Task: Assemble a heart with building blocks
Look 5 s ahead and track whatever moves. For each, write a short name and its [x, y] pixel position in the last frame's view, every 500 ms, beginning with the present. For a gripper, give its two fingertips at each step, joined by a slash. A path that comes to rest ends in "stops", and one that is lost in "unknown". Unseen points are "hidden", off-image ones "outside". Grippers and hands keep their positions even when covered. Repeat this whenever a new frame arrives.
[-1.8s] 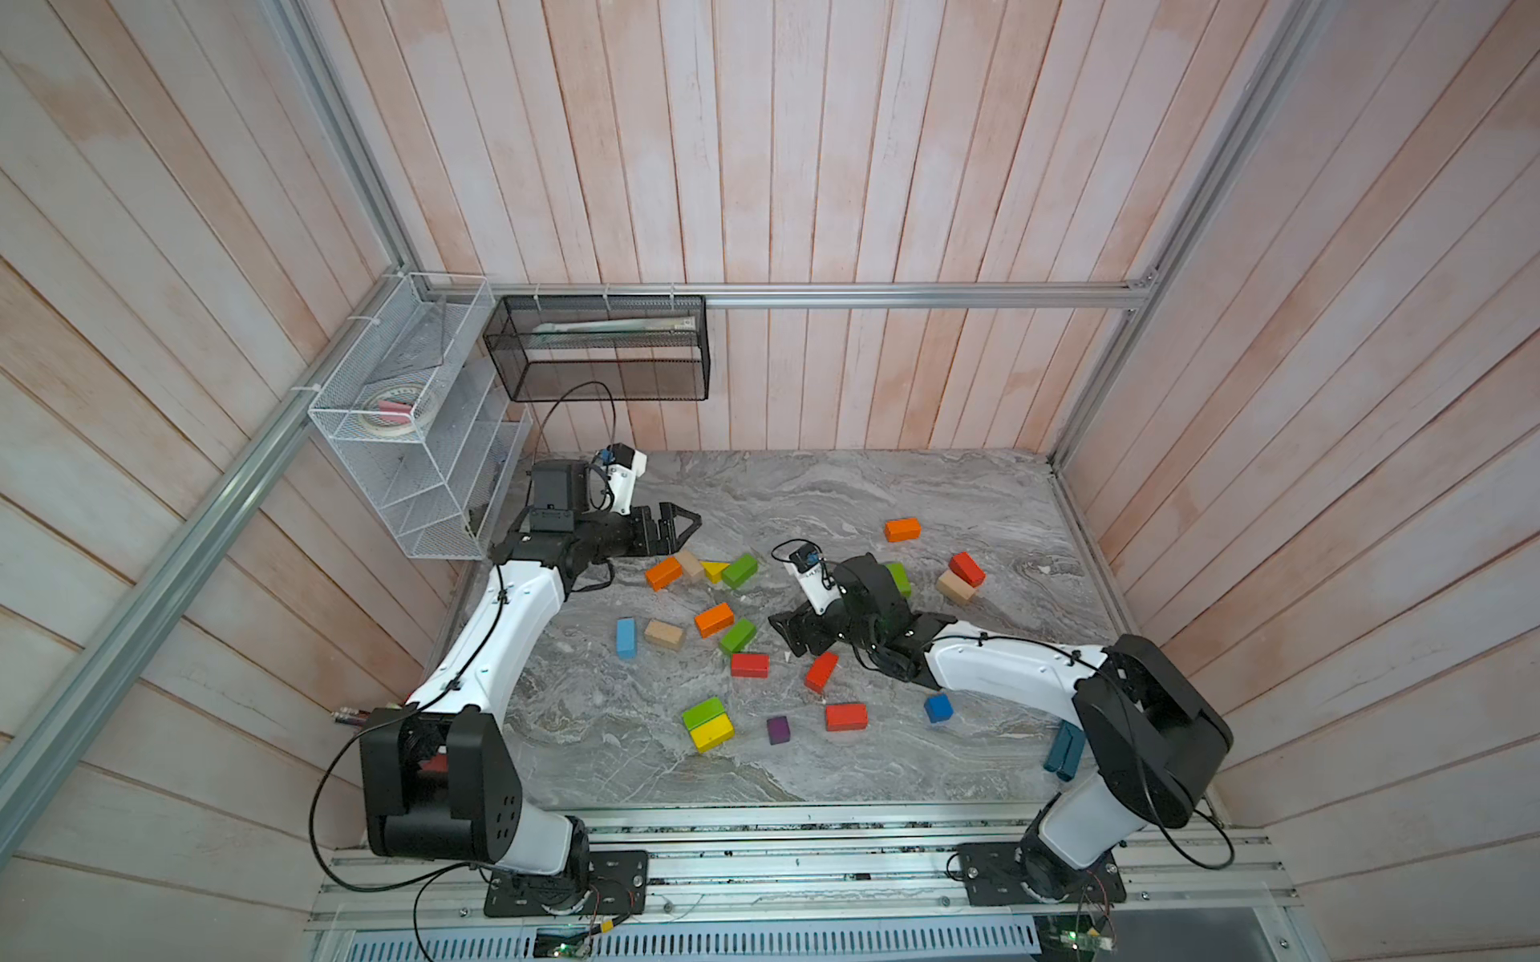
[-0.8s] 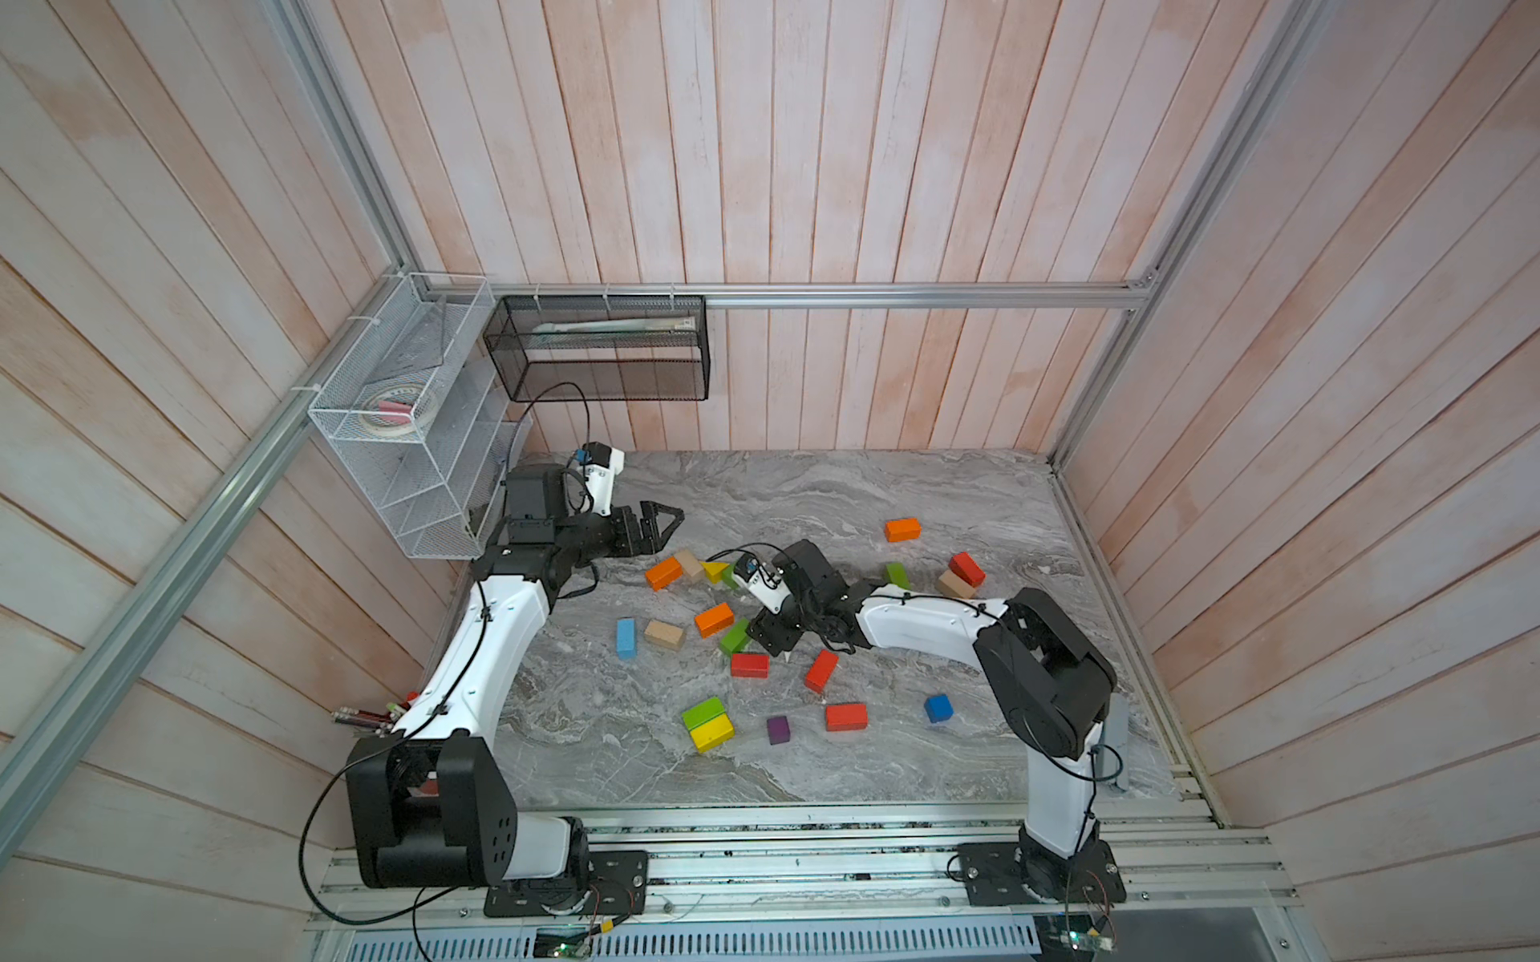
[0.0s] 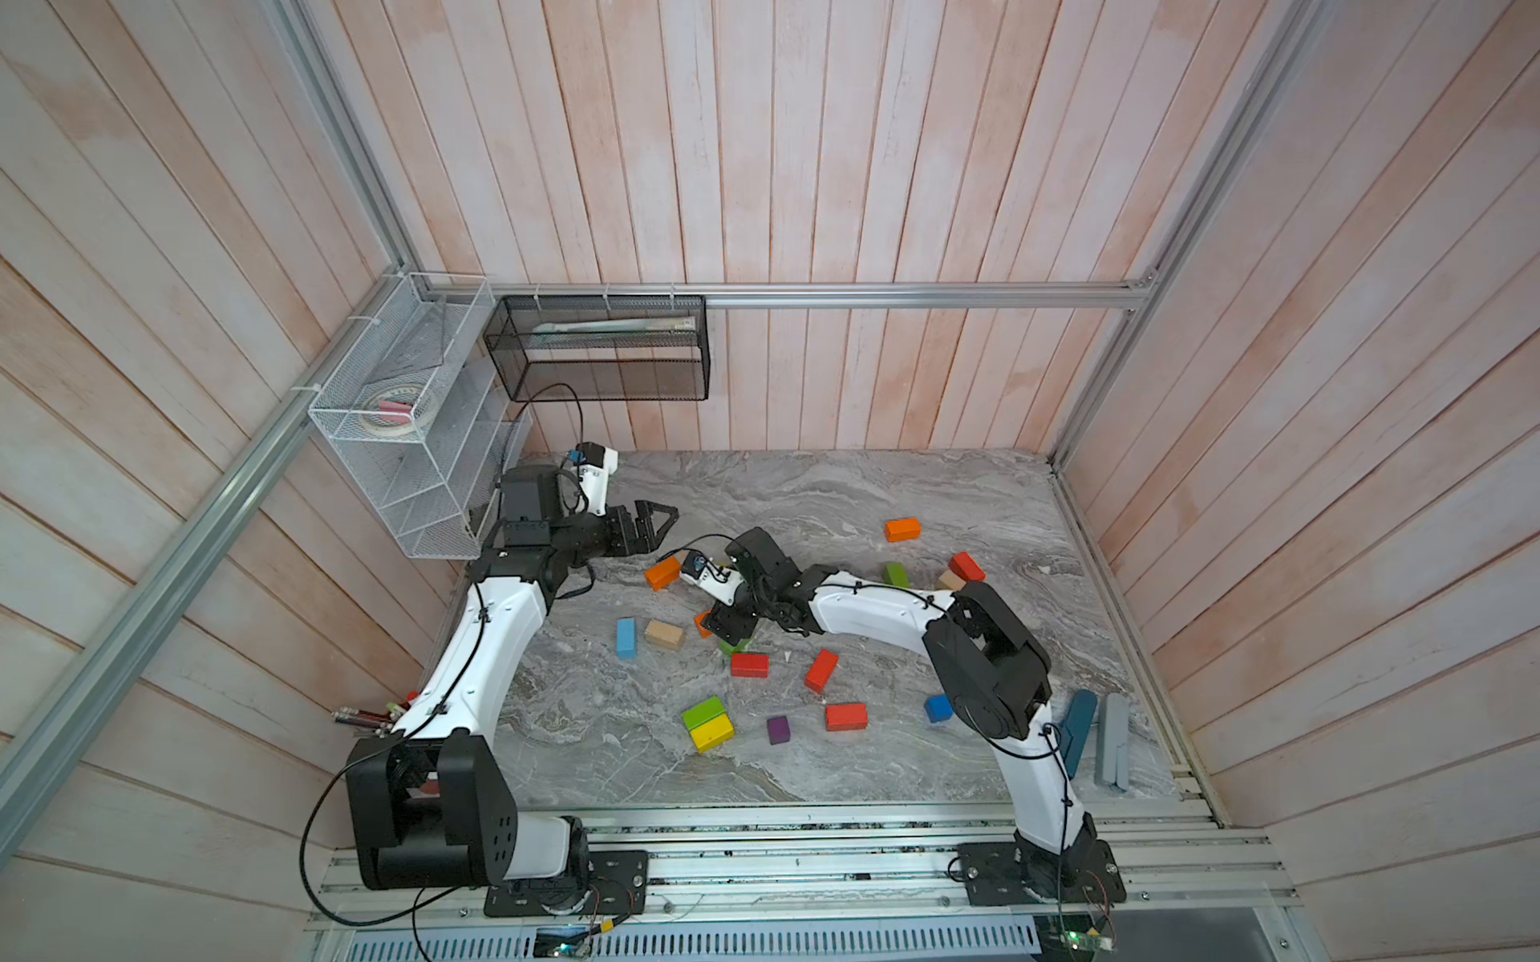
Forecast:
orange block: [712, 618] [712, 618] [710, 615] [710, 612] [710, 611] [717, 610] [735, 608] [749, 602] [758, 592] [766, 582] [768, 580]
robot's right gripper: [701, 625]/[722, 584] [699, 630]/[717, 584] [698, 623]/[712, 586] [696, 618]/[706, 592] [700, 619]/[708, 599] [703, 623]/[711, 606] [713, 620]/[721, 605] [755, 604]/[765, 592] [762, 589]/[773, 579] stops

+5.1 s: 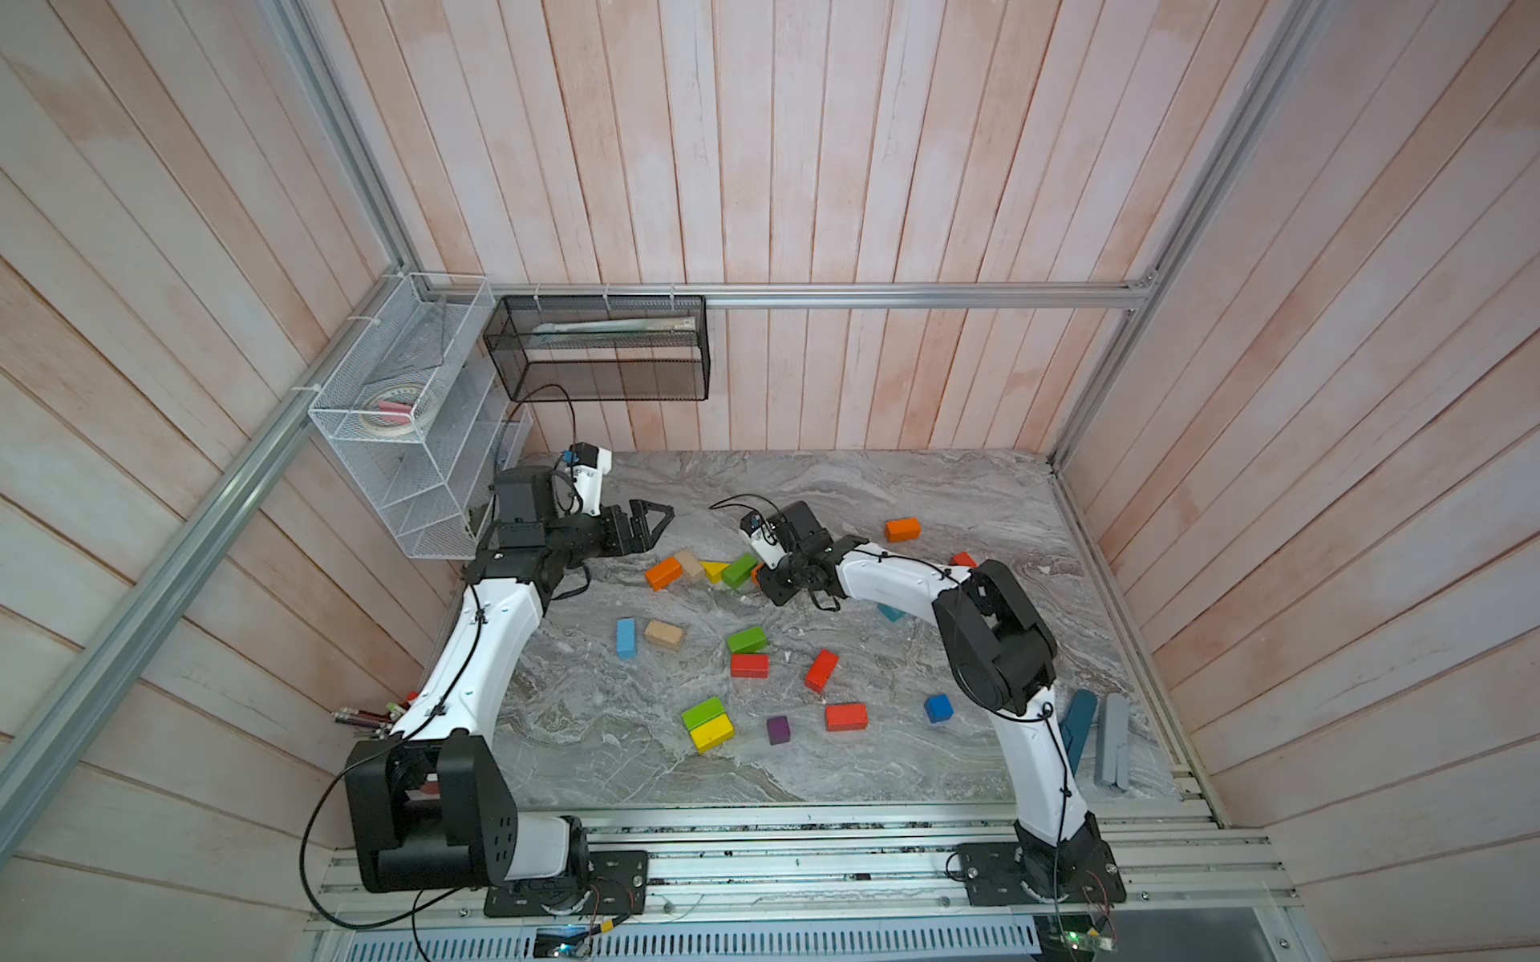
robot's left gripper: [628, 517]/[671, 513] [627, 517]/[671, 512] [627, 517]/[671, 512] [627, 517]/[671, 512] [627, 517]/[671, 512] [627, 517]/[671, 512] [613, 546]/[660, 535] [626, 619]/[674, 598] [643, 640]/[683, 616] [646, 648]/[681, 626] [656, 640]/[681, 625]
robot's right gripper: [759, 582]/[770, 572] [758, 582]/[770, 572] [758, 582]/[769, 572] [757, 583]/[768, 572] [756, 582]/[768, 571] [753, 591]/[773, 573] [758, 595]/[785, 571] [788, 630]/[818, 600] [798, 641]/[827, 607] stops

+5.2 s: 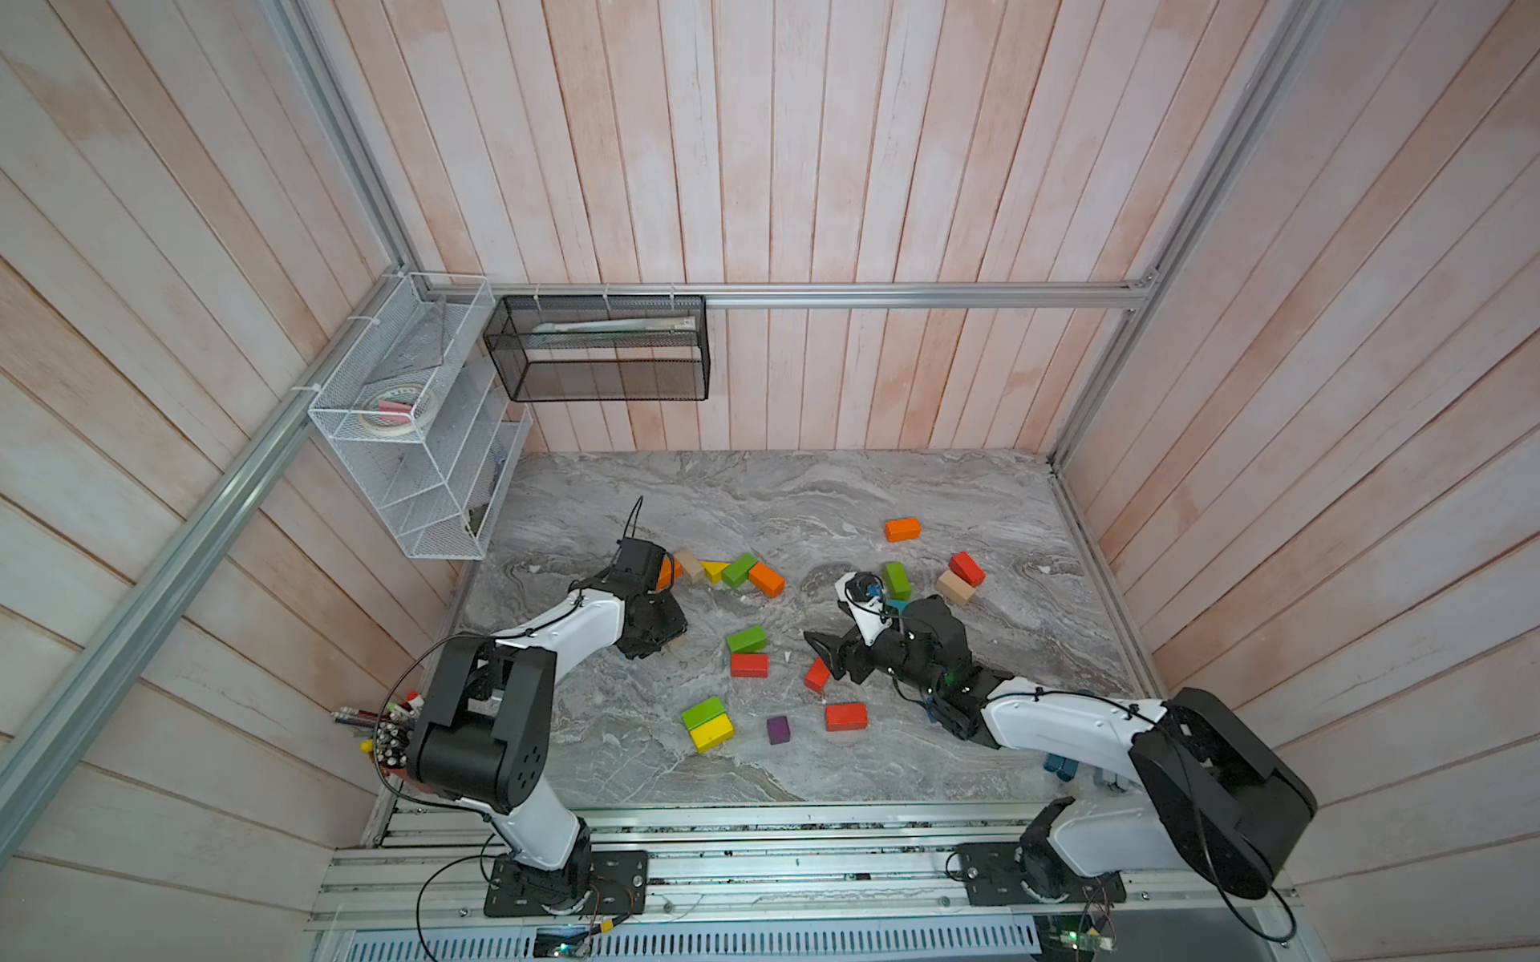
robot's left gripper: [659, 639]/[678, 628] [664, 621]/[679, 611] [666, 612]/[678, 605] [661, 614]/[684, 599] [671, 617]/[696, 601] [678, 620]/[696, 609] [679, 609]/[693, 600] [672, 607]/[686, 598] stops

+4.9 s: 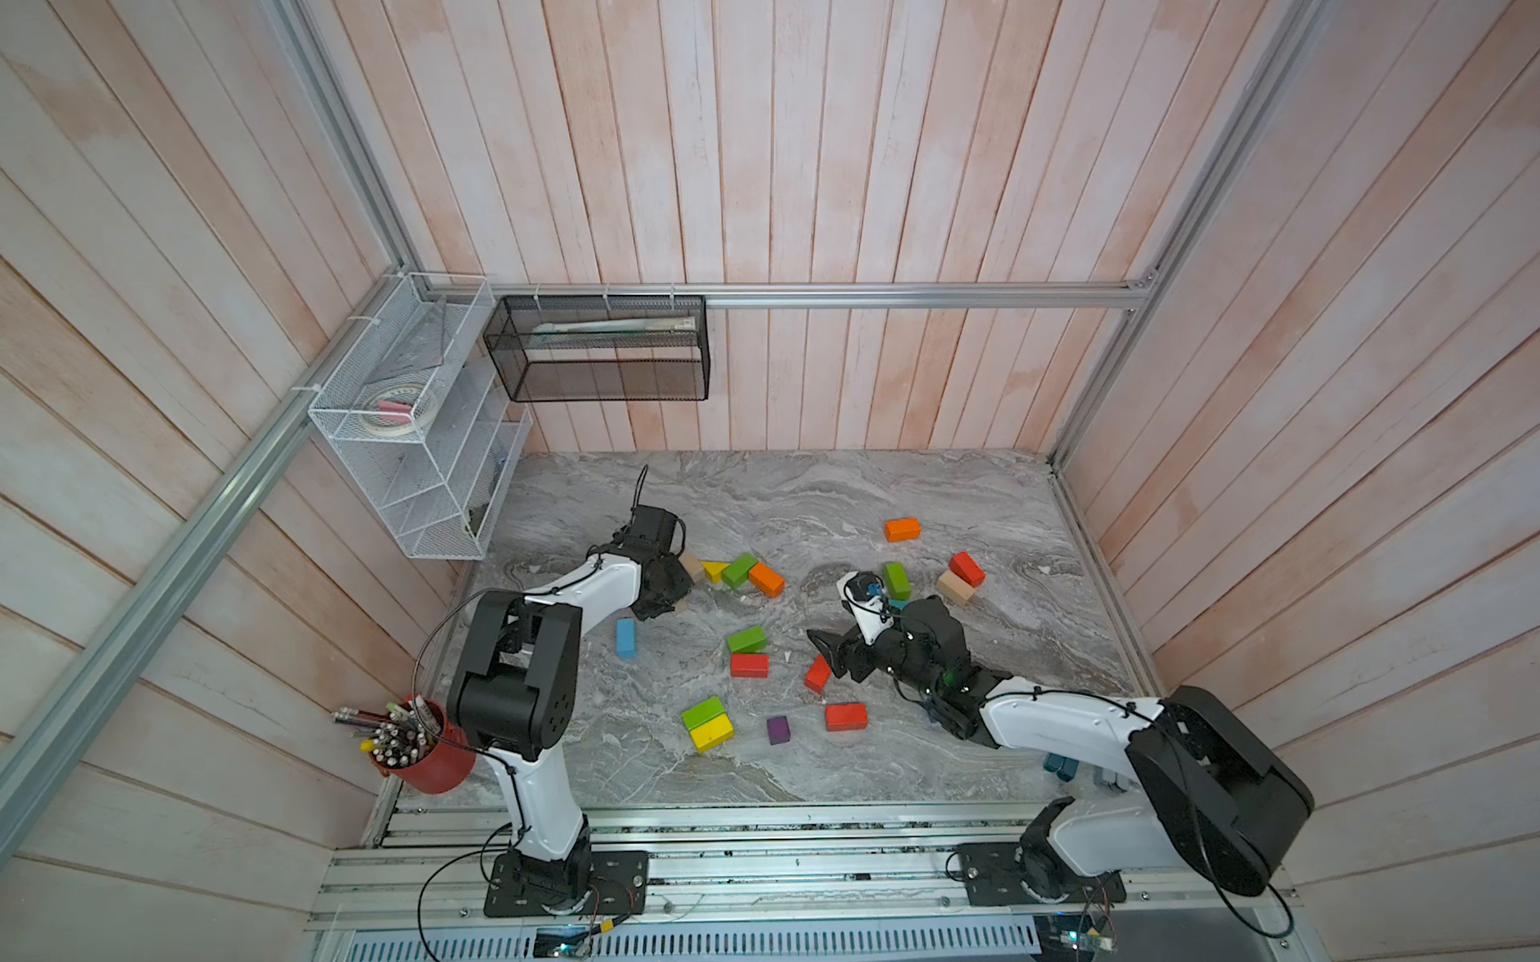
green block: [746, 640] [746, 640] [746, 640] [746, 640] [746, 640] hidden hidden hidden [751, 606] stops
robot's left gripper: [663, 599]/[678, 589] [659, 603]/[679, 588] [675, 587]/[702, 573] [719, 617]/[750, 624] [725, 627]/[754, 644] [728, 637]/[748, 649] [740, 623]/[754, 632] [748, 610]/[761, 619] [752, 598]/[764, 608] stops

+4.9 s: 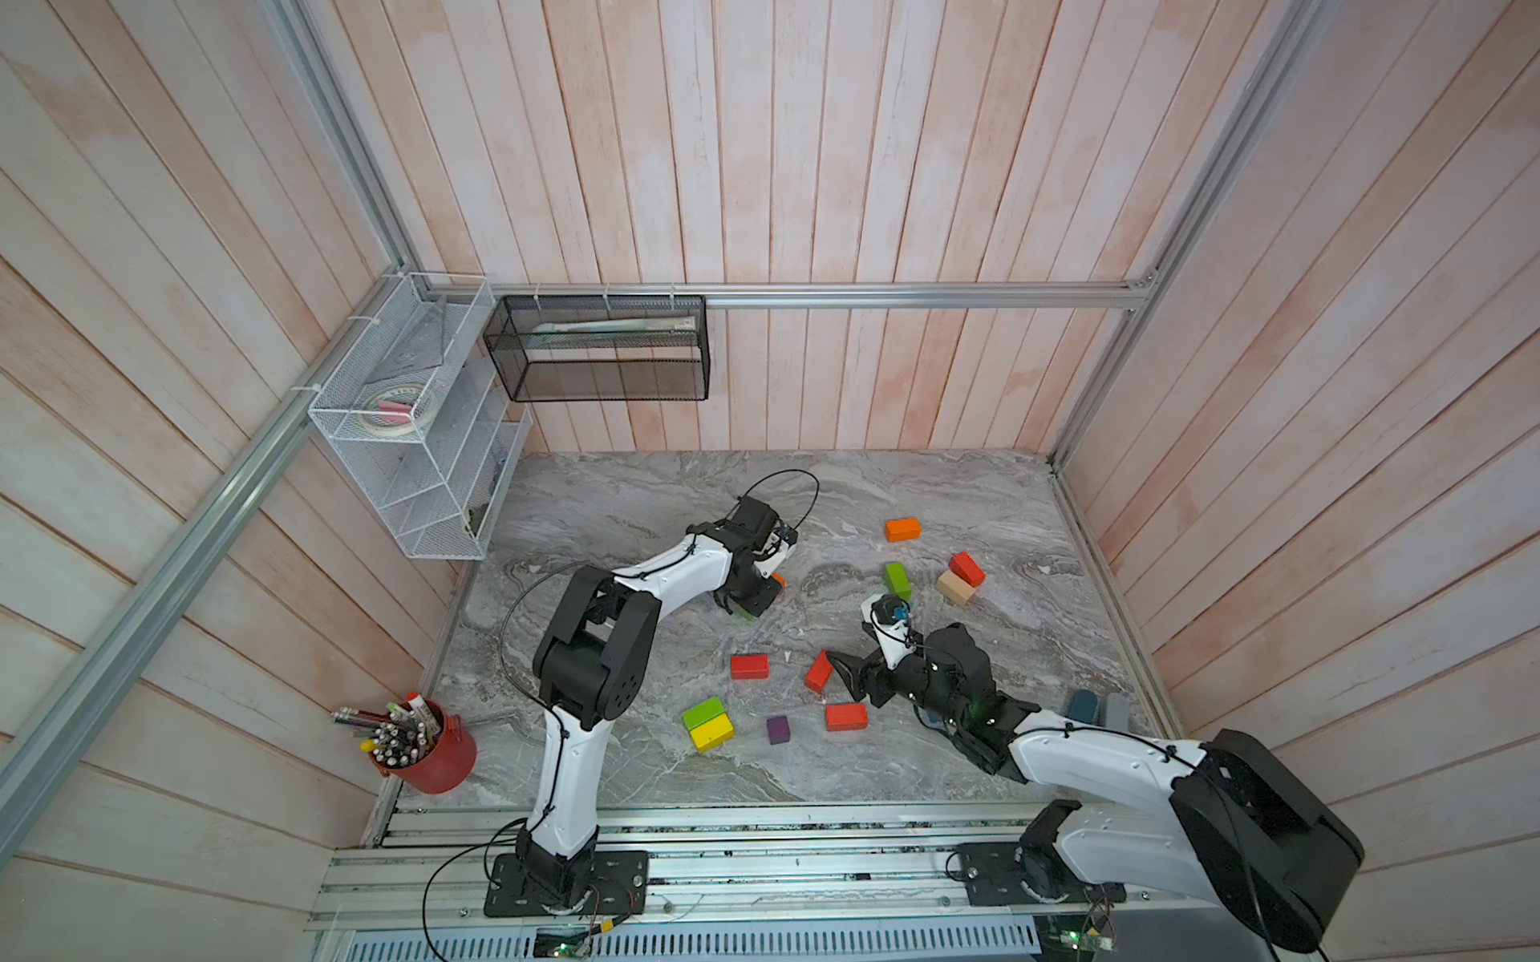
red block: [748, 664] [748, 664] [748, 664] [748, 664] [748, 664] [746, 664] [730, 652] [700, 628] hidden hidden hidden
robot's left gripper: [753, 593]/[765, 602] [743, 594]/[766, 610] [722, 565]/[752, 574] [635, 555]/[684, 554] [616, 548]/[663, 546] [618, 548]/[664, 545] [615, 550]/[662, 546] [571, 545]/[628, 538] [556, 546]/[615, 536] stops
robot's right gripper: [828, 653]/[862, 627] [827, 655]/[860, 628] [800, 655]/[830, 624] [754, 661]/[777, 627] [740, 677]/[757, 642] [739, 675]/[748, 655] [719, 658]/[728, 645] [690, 622]/[703, 612] [683, 620]/[697, 611] stops

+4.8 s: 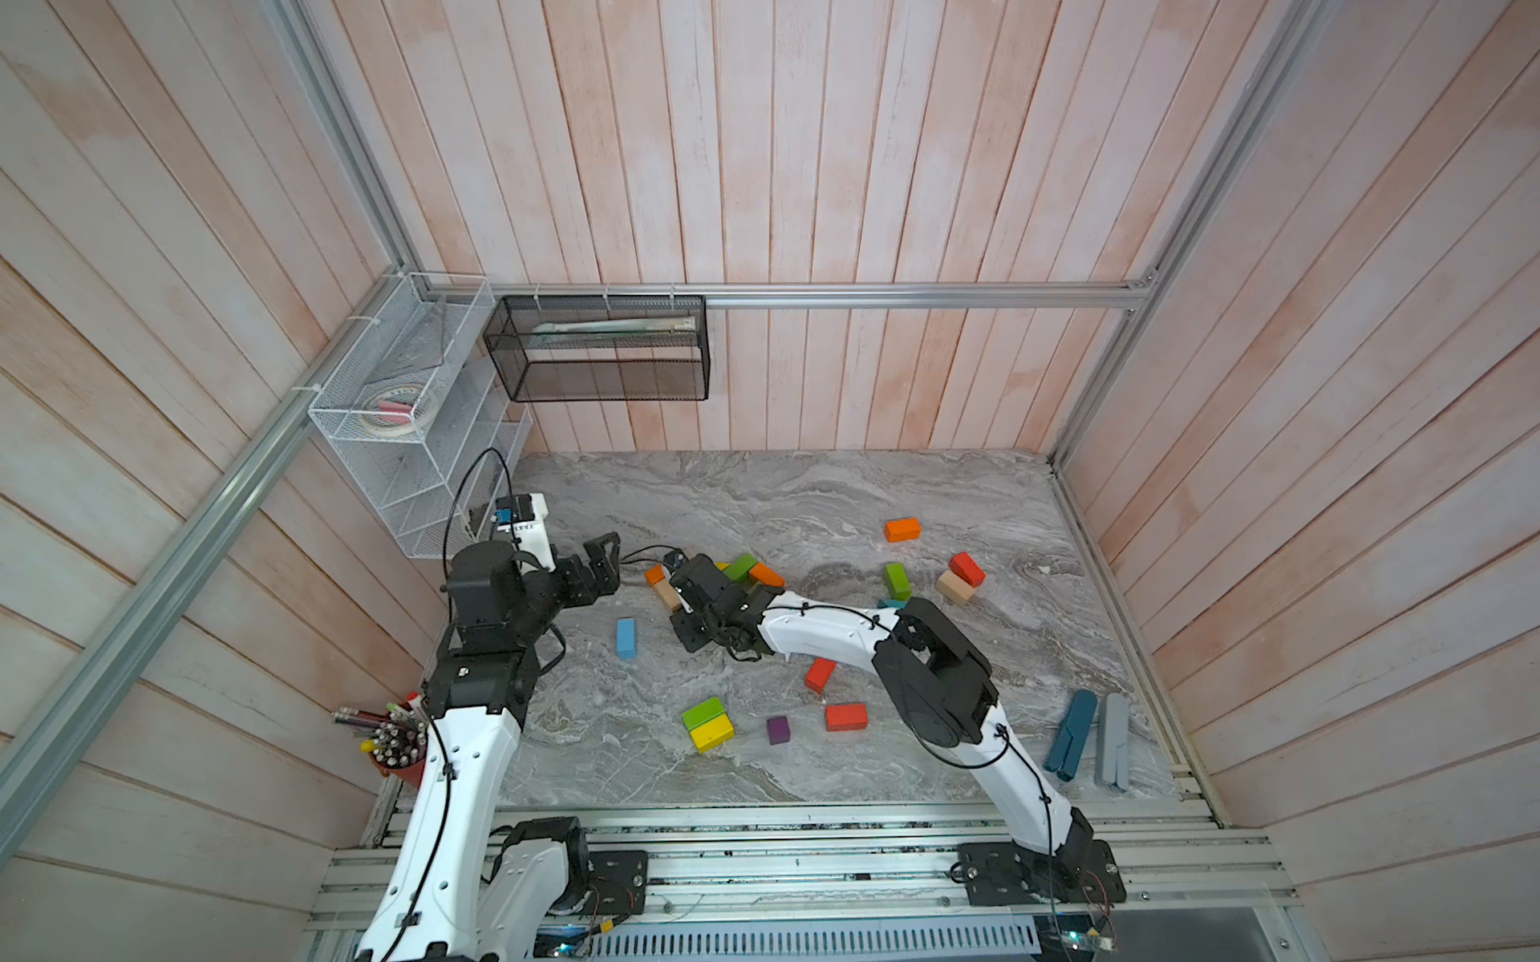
robot's left gripper: [557, 547]/[616, 538] [557, 547]/[616, 538] [566, 568]/[622, 554] [594, 624]/[635, 605] [607, 642]/[643, 628] [615, 645]/[638, 637] [634, 633]/[651, 631] [689, 617]/[705, 621] [723, 622]/[737, 631] stops
robot's right gripper: [678, 621]/[691, 612] [674, 624]/[695, 610] [686, 633]/[715, 609] [738, 668]/[766, 634] [785, 674]/[813, 640] [793, 671]/[822, 637] [797, 669]/[826, 636] [823, 659]/[858, 625] stops

